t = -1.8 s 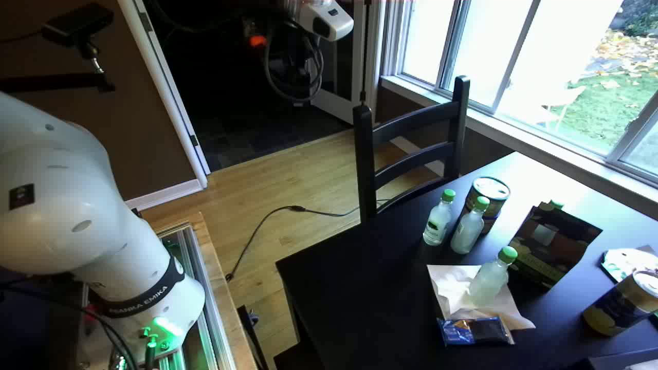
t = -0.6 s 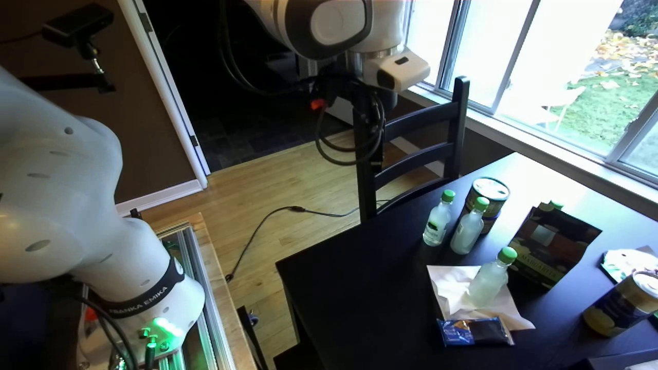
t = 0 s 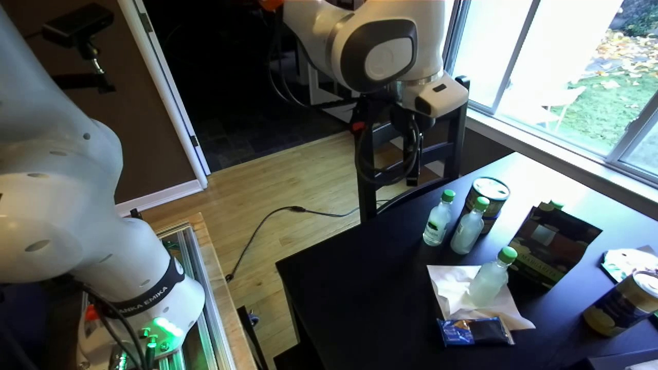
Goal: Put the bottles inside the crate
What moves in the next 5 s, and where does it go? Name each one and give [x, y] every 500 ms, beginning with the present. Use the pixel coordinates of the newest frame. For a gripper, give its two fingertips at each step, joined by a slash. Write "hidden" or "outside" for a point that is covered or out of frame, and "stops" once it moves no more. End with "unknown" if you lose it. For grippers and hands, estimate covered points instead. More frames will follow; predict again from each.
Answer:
green-capped bottle: [438, 219] [438, 219] [438, 219] [438, 219] [438, 219] [443, 209] [452, 192] [470, 173] [510, 185] [540, 200] [550, 212]
gripper: [413, 183]/[415, 157] [419, 187]/[421, 161] [436, 196]/[437, 170] [441, 199]/[440, 176] [449, 205]/[448, 186] [451, 201]/[450, 193] [463, 189]/[463, 181] [495, 146]/[495, 138] [538, 144]/[538, 135] [559, 182]/[558, 172] [573, 189]/[573, 179]

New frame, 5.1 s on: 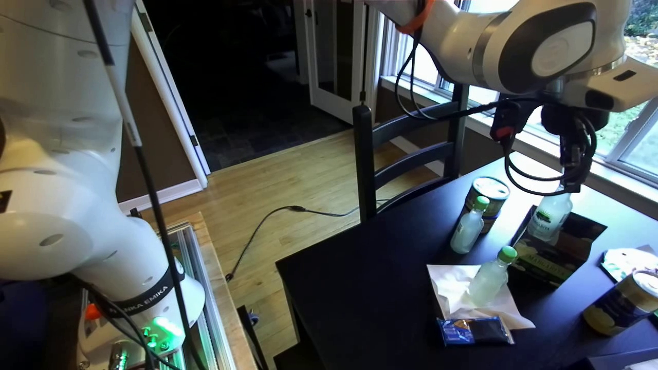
green-capped bottle: [551, 214] [545, 230] [544, 235] [542, 240] stops
green-capped bottle: [469, 227] [469, 227] [469, 227] [469, 227] [469, 227] [469, 227] [469, 227] [469, 227] [469, 227] [469, 226] [488, 217]
gripper: [573, 190]/[572, 181] [565, 206]/[564, 197] [561, 223]/[562, 213] [573, 205]/[574, 179] [513, 160]/[505, 133] [479, 164]/[467, 136] [491, 187]/[478, 158] [484, 206]/[474, 184] [488, 212]/[478, 193] [486, 212]/[480, 200] [498, 205]/[494, 196]

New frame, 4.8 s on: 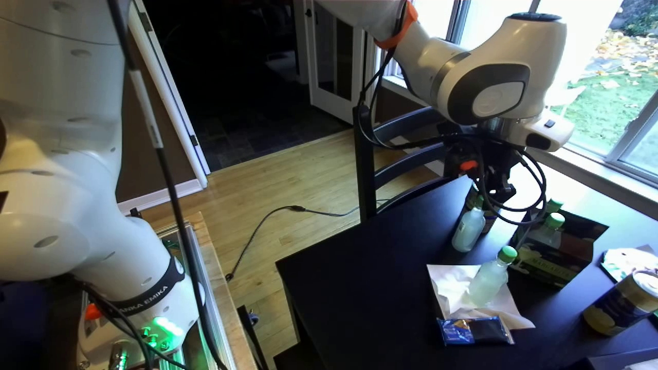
green-capped bottle: [469, 226] [516, 203] [561, 179] [595, 172] [601, 187] [591, 197] [578, 200] [571, 205] [567, 210] [565, 220] [562, 231]
gripper: [487, 209]/[483, 200] [535, 188]/[530, 178] [593, 148]/[586, 138] [626, 139]/[617, 129] [628, 163]/[619, 154] [617, 174]/[610, 164] [606, 177]/[599, 167] [598, 183]/[591, 174] [594, 188]/[587, 179] [579, 209]/[573, 200] [586, 214]/[574, 195]

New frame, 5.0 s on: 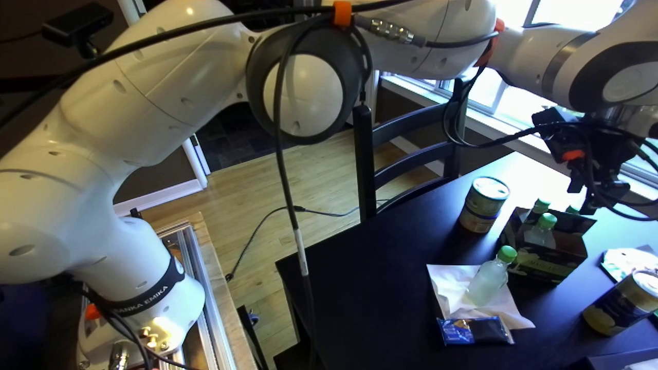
green-capped bottle: [490, 279] [490, 279] [490, 279] [490, 279] [490, 279] [490, 279] [490, 279] [494, 277] [520, 265] [561, 250] [585, 240]
gripper: [586, 214]/[574, 195] [587, 217]/[559, 188] [570, 237]/[528, 206] [556, 248]/[511, 215] [550, 247]/[506, 215] [543, 265]/[498, 232] [519, 267]/[493, 246] [512, 266]/[499, 255] [546, 250]/[530, 238] [588, 232]/[569, 221] [614, 224]/[593, 214]

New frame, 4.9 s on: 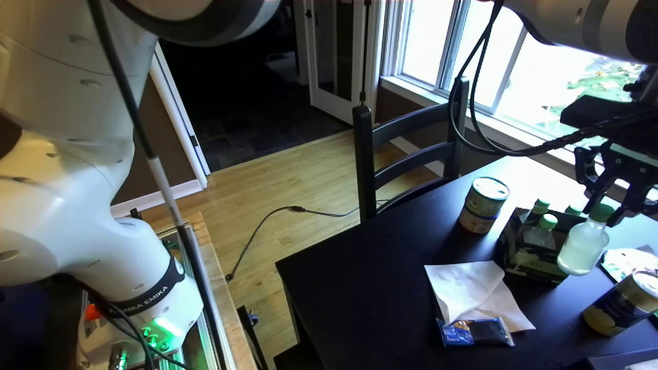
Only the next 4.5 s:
green-capped bottle: [584, 243] [592, 225] [581, 223] [574, 229] [571, 235] [567, 241] [564, 246] stops
gripper: [612, 225]/[592, 214] [623, 210]/[602, 200] [607, 207]/[589, 198] [601, 213]/[584, 203] [599, 218]/[582, 208] [593, 228]/[577, 218] [587, 237]/[571, 227] [581, 241]/[565, 231] [608, 230]/[565, 205] [620, 173]/[565, 152]

